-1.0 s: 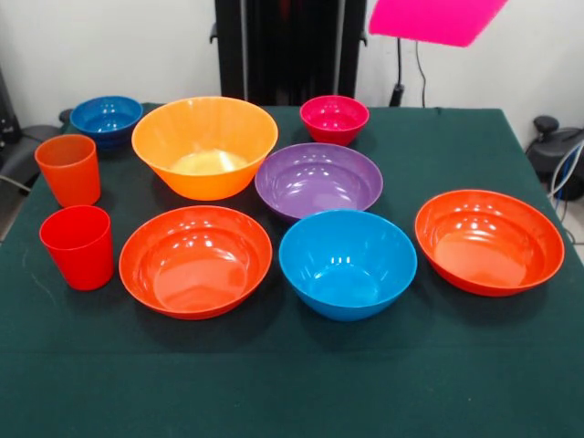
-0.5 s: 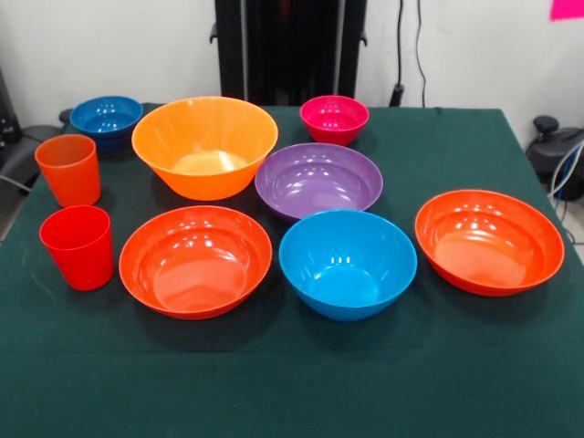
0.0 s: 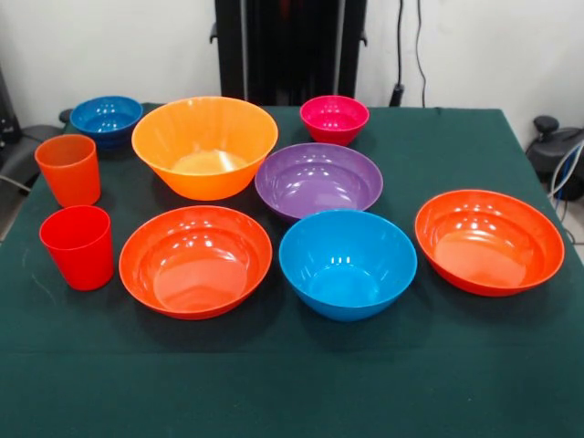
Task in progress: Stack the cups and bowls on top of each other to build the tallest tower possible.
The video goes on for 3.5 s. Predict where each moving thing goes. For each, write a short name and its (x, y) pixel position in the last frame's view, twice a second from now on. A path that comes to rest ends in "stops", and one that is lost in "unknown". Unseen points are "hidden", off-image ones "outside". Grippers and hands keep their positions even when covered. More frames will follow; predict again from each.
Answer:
large pink bowl: hidden (582, 14) (571, 33) (544, 49) (536, 75) (558, 95) (577, 84) (581, 55)

